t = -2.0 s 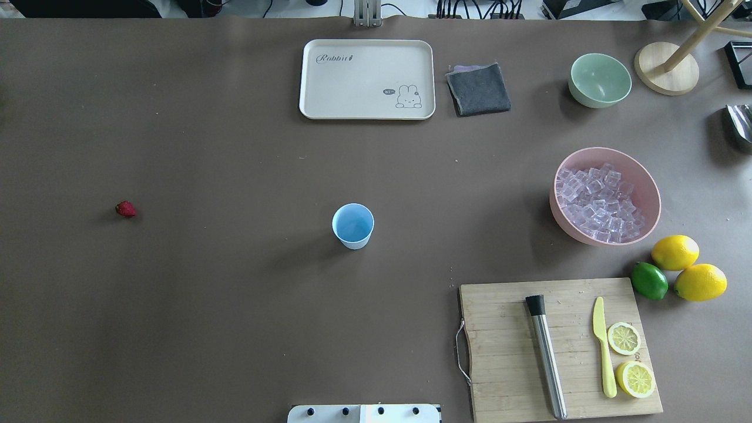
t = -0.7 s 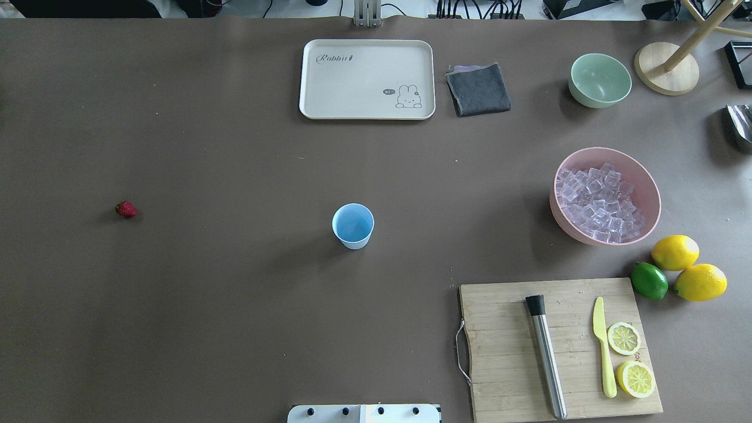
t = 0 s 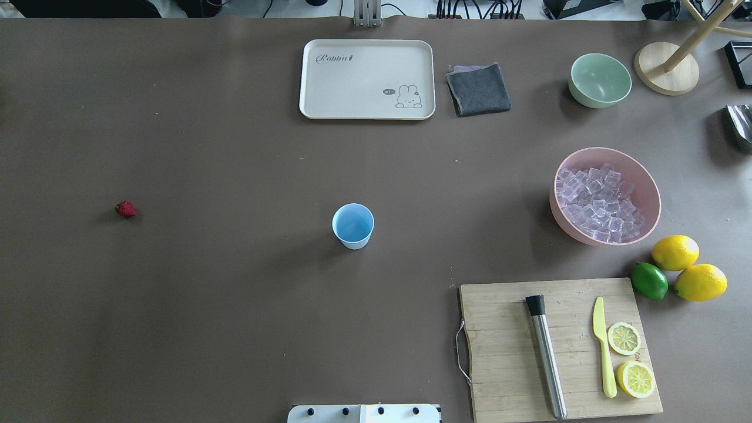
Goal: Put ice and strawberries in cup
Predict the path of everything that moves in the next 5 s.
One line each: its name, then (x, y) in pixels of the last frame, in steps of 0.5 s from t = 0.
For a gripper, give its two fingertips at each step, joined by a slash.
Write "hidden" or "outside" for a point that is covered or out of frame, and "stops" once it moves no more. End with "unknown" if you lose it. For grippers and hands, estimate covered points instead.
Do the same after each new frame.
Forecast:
robot's right gripper: outside outside outside outside outside outside outside outside outside (740, 130)/outside (681, 137)/(726, 139)

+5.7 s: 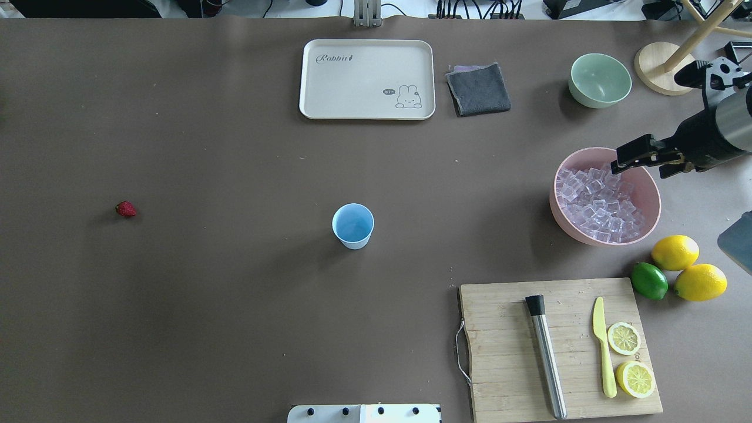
clear ice cube: (616, 226) (616, 226) (616, 226) (616, 226) (616, 226) (616, 226) (615, 224) (613, 222) (580, 193) (531, 170) (431, 188)
robot's right gripper: (615, 168)/(660, 172) (591, 197)/(636, 199) (593, 209)/(638, 211) (599, 218)/(641, 219) (602, 222)/(633, 222) (602, 222)/(628, 222) (607, 221)/(620, 221) (607, 218)/(617, 218) (610, 198)/(620, 199) (529, 157)/(539, 158) (423, 174)/(434, 175)

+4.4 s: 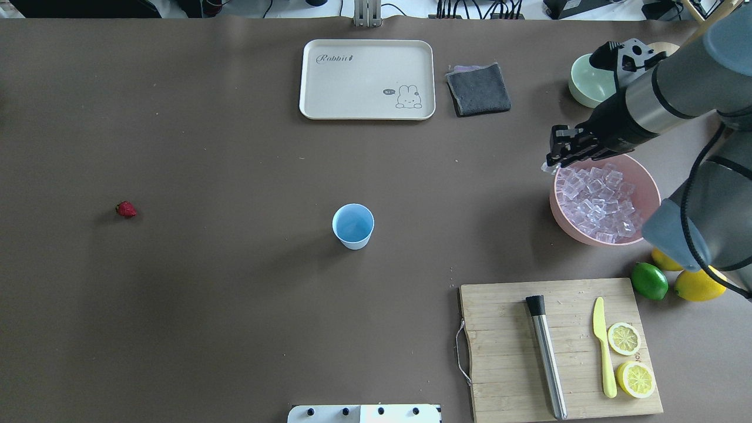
clear ice cube: (550, 167) (449, 185) (374, 202) (359, 216) (348, 228) stops
robot's right gripper: (549, 163)/(559, 164) (441, 168)/(451, 169) (365, 198)/(375, 200) (347, 210)/(358, 211) (342, 210)/(370, 214) (369, 171)/(419, 180) (476, 147)/(524, 149) (568, 155)/(615, 149) (578, 171)/(623, 165) (563, 181)/(606, 176) (575, 198)/(618, 192)

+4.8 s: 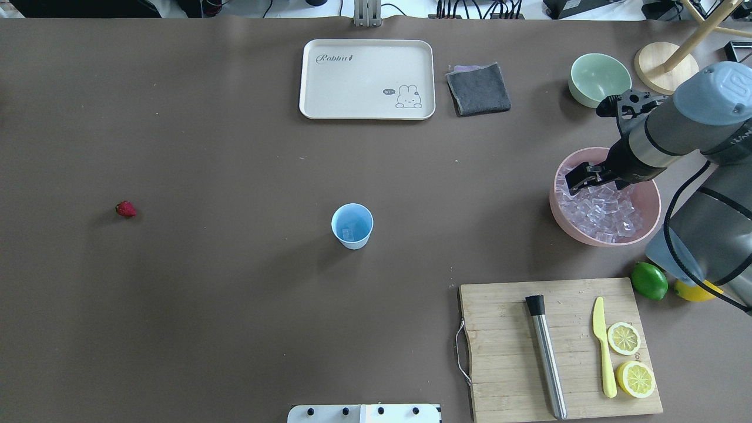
clear ice cube: (593, 210) (593, 210) (593, 210) (593, 210) (598, 201) (592, 184) (546, 171) (462, 185) (390, 210) (368, 220) (361, 226)
robot's right gripper: (572, 191)/(615, 185) (573, 209)/(616, 203) (573, 210)/(613, 204) (579, 209)/(602, 205) (582, 200)/(605, 196) (586, 184)/(610, 182) (536, 167)/(560, 165) (444, 183)/(470, 183) (369, 206)/(395, 207) (343, 217)/(368, 218) (338, 218)/(363, 219)

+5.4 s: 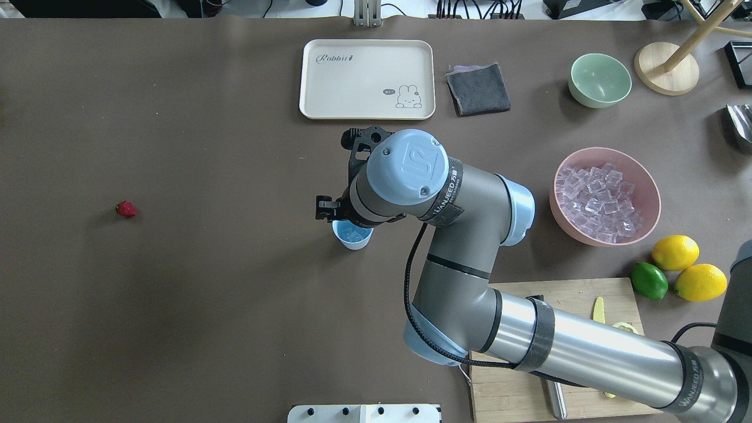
red strawberry: (126, 209) (126, 209) (126, 209) (126, 209) (126, 209) (127, 210) (128, 210) (128, 209) (157, 195) (236, 188) (315, 211)
robot's left gripper: outside outside outside/(31, 141) (42, 169)/(84, 167) (94, 194)/(136, 192) (109, 203)/(150, 201) (109, 205)/(145, 204) (120, 206)/(135, 206) (139, 197)/(154, 196) (229, 179)/(245, 175) (316, 215)/(333, 209)
robot's right gripper: (332, 217)/(367, 218) (331, 204)/(380, 208) (399, 165)/(448, 171) (459, 139)/(507, 146) (469, 135)/(516, 142) (470, 134)/(518, 141) (471, 134)/(518, 140) (471, 133)/(519, 140) (482, 122)/(530, 131) (522, 113)/(569, 121) (542, 107)/(589, 114)

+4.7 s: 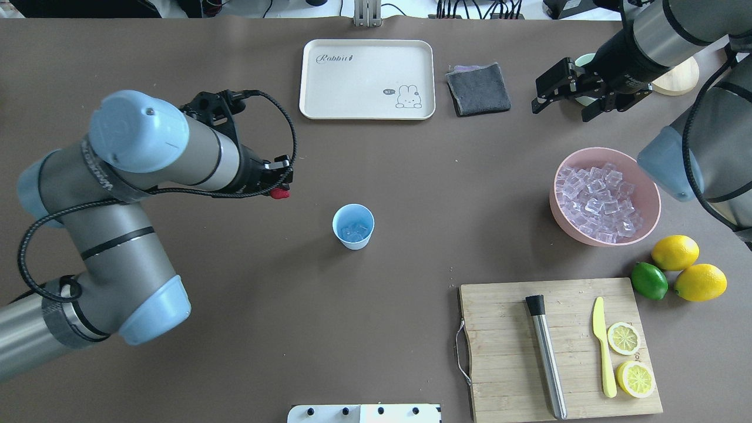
red strawberry: (278, 192) (338, 222) (358, 224) stops
robot's left gripper: (271, 190)/(287, 185) (330, 223)/(347, 218) (350, 223)/(366, 217) (346, 219)/(373, 210) (318, 205)/(365, 193) (218, 138)/(268, 140) (103, 99)/(158, 105) outside/(8, 127) outside outside outside
robot's right gripper: (534, 110)/(580, 117) (544, 107)/(590, 114) (545, 107)/(591, 114) (545, 107)/(591, 114) (548, 107)/(594, 114) (596, 116)/(641, 120) (668, 133)/(712, 132) (747, 146)/outside outside outside outside

